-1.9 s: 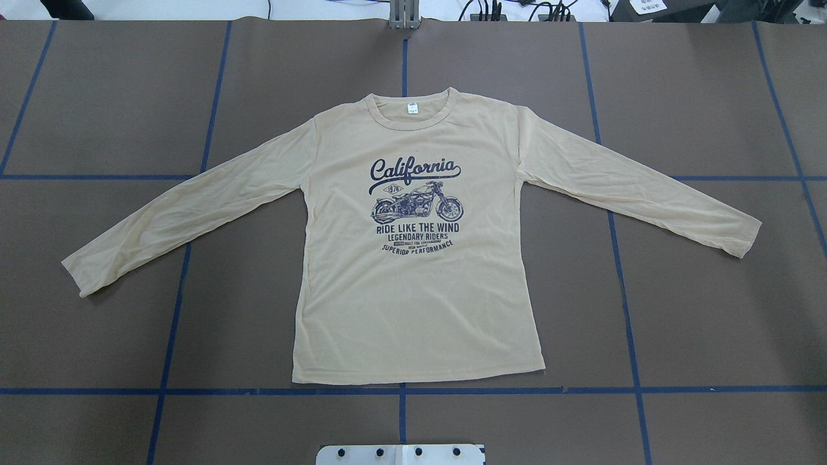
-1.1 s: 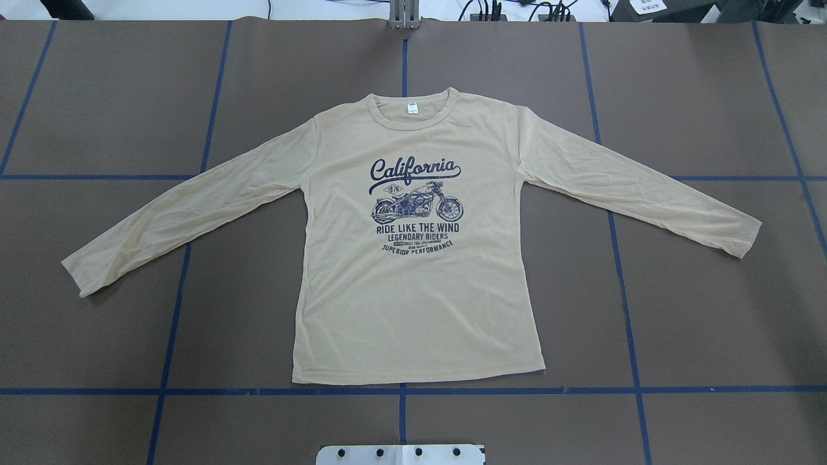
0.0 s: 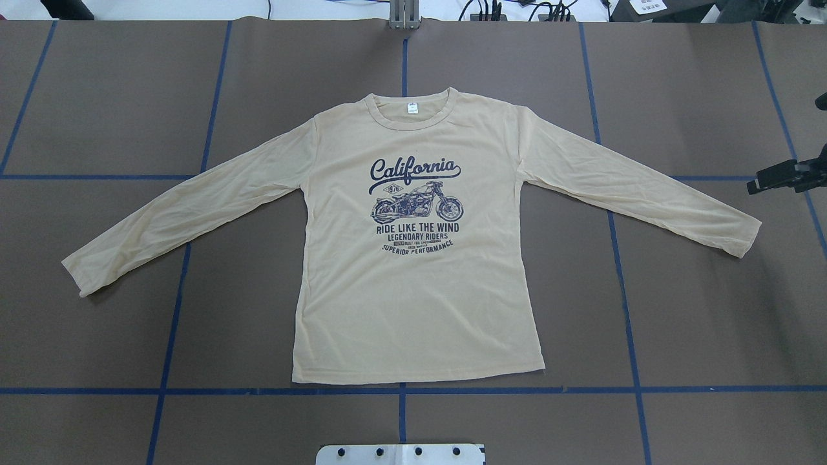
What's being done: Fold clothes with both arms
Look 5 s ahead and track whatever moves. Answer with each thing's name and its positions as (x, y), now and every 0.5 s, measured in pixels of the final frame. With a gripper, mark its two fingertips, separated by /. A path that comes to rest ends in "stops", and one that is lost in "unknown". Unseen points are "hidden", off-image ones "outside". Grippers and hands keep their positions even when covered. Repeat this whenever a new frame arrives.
cream long-sleeve printed shirt: (410, 234) (410, 234) (410, 234) (410, 234) (410, 234) (410, 234) (410, 234) (408, 234) (402, 233) (396, 233) (387, 234)
robot's right gripper: (743, 192)/(785, 190) (734, 205)/(774, 204) (735, 214)/(764, 213) (738, 220)/(762, 219) (741, 223)/(763, 222) (744, 225)/(764, 225) (747, 224)/(755, 224) (729, 205)/(730, 205) (667, 144)/(667, 144) (542, 117)/(542, 117) (413, 119)/(414, 119)

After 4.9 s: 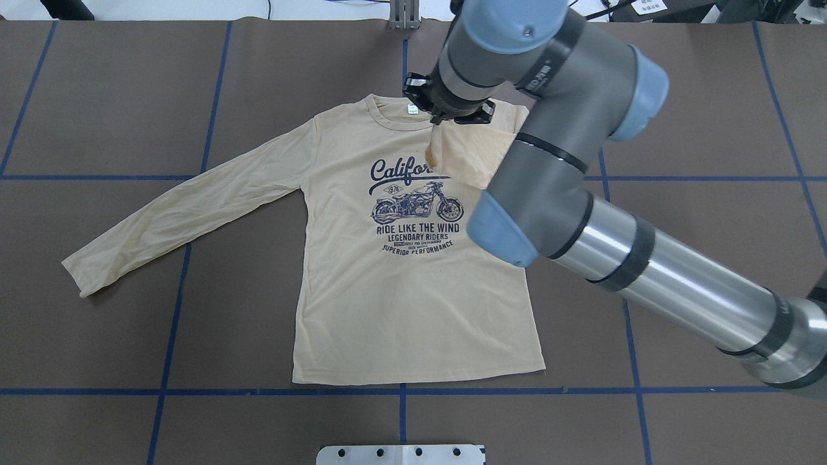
robot's left gripper: outside outside outside outside outside outside/(0, 184) (15, 204)/(53, 232) (44, 232)/(82, 259) (64, 256)/(99, 280) (80, 265)/(108, 287) (91, 277)/(100, 283)
robot's right gripper: (438, 118)/(438, 118) (340, 130)/(340, 131) (298, 132)/(300, 133) (259, 111)/(300, 128) (324, 126)/(377, 143) (465, 150)/(519, 155) (608, 170)/(662, 164) (674, 193)/(724, 185) stops

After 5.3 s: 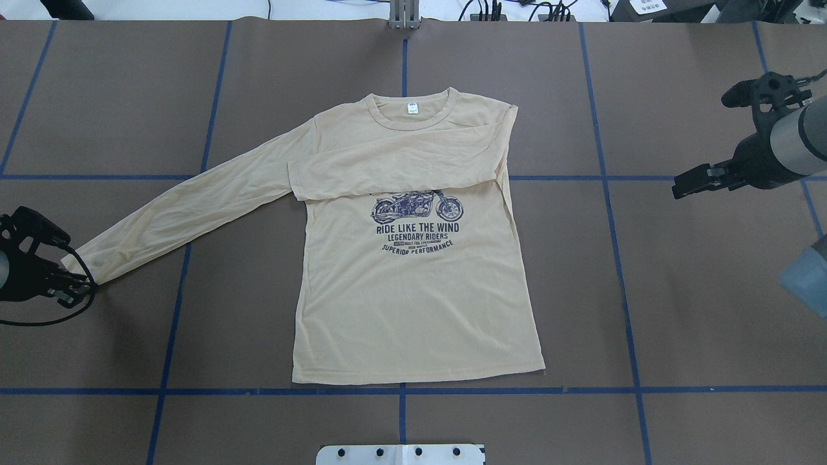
cream long-sleeve printed shirt: (382, 236) (382, 236) (383, 236) (388, 235) (395, 234) (406, 235) stops
robot's left gripper: (87, 281)/(96, 288) (86, 287)/(91, 290) (88, 286)/(89, 286) (149, 239)/(150, 240) (266, 169)/(267, 170) (390, 113)/(391, 114) (479, 139)/(480, 139) (504, 148)/(543, 139) (457, 166)/(513, 162) (353, 214)/(407, 217) (278, 279)/(328, 287)
robot's right gripper: (675, 193)/(725, 185) (675, 193)/(724, 185) (674, 192)/(724, 184) (673, 192)/(723, 184) (672, 191)/(722, 183) (670, 188)/(719, 181) (668, 187)/(717, 179) (666, 186)/(716, 179) (635, 181)/(685, 180) (573, 219)/(624, 224) (539, 300)/(591, 306)

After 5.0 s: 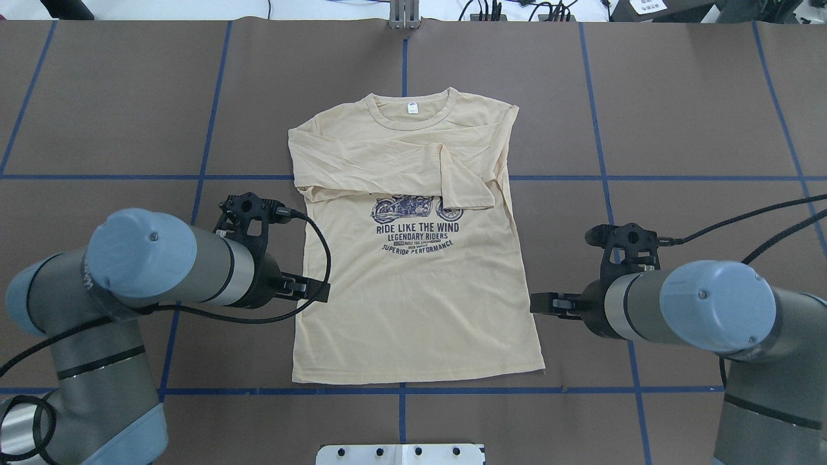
robot's left gripper: (277, 284)/(326, 292) (274, 351)/(322, 351) (285, 372)/(318, 369) (294, 373)/(311, 371) (299, 375)/(316, 373) (294, 376)/(310, 375) (296, 376)/(304, 376) (302, 376)/(302, 376) stops
robot's right gripper: (538, 305)/(590, 311) (530, 338)/(582, 345) (529, 339)/(582, 346) (529, 339)/(581, 346) (529, 339)/(582, 346) (529, 340)/(582, 347) (529, 342)/(581, 348) (528, 346)/(580, 351) (531, 352)/(567, 354) (538, 357)/(553, 358) (533, 360)/(548, 361)

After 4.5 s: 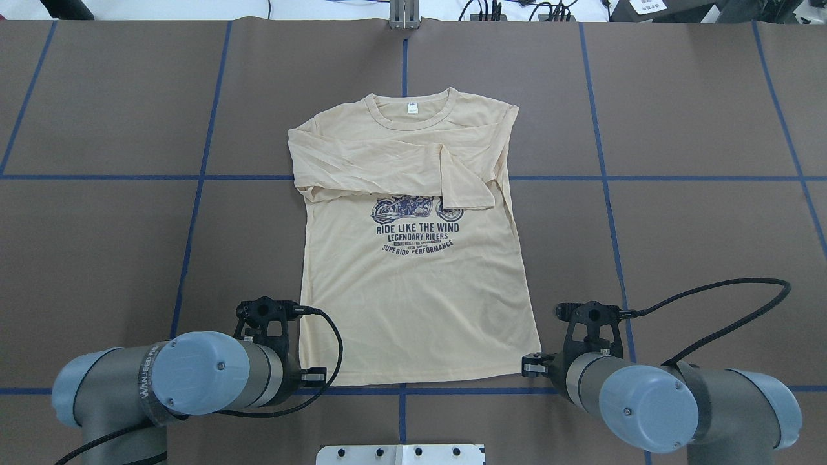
cream long-sleeve printed shirt: (411, 236) (411, 236) (411, 236) (411, 236) (411, 236) (411, 239) (411, 261) (406, 310) (403, 284) (399, 252) (400, 249)
robot's left gripper: (305, 378)/(305, 378) (305, 378)/(306, 378) (305, 378)/(306, 378) (305, 377)/(306, 377) (306, 378)/(306, 378) (306, 378)/(307, 378) (306, 401)/(306, 401) (268, 463)/(269, 463) (287, 341)/(287, 341) (263, 246)/(264, 246) (276, 211)/(277, 211)
robot's right gripper: (538, 357)/(553, 358) (533, 360)/(549, 361) (532, 363)/(547, 363) (532, 365)/(547, 365) (533, 365)/(545, 366) (536, 365)/(536, 365) (542, 377)/(542, 377) (564, 420)/(564, 420) (547, 336)/(547, 336) (531, 256)/(531, 256) (518, 198)/(518, 198)

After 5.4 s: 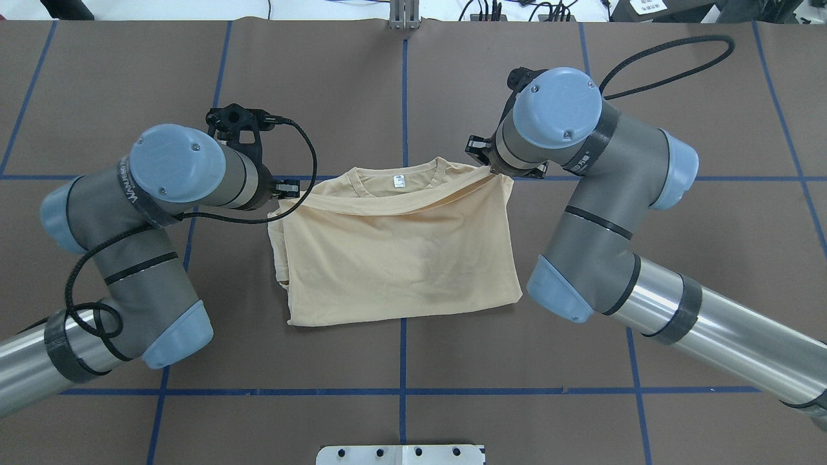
cream long-sleeve printed shirt: (398, 245) (398, 245) (398, 245) (398, 245) (398, 245) (398, 245) (398, 245) (398, 245) (395, 242) (364, 216) (332, 192)
robot's left gripper: (277, 194)/(278, 194) (278, 186)/(285, 187) (247, 191)/(289, 199) (254, 261)/(300, 266) (279, 315)/(320, 320) (286, 319)/(320, 324) (286, 317)/(317, 321) (299, 317)/(304, 317) (278, 280)/(279, 280) (248, 189)/(249, 190) (246, 98)/(248, 99)
robot's right gripper: (496, 168)/(496, 168) (497, 165)/(499, 166) (506, 157)/(545, 165) (543, 164)/(591, 170) stops

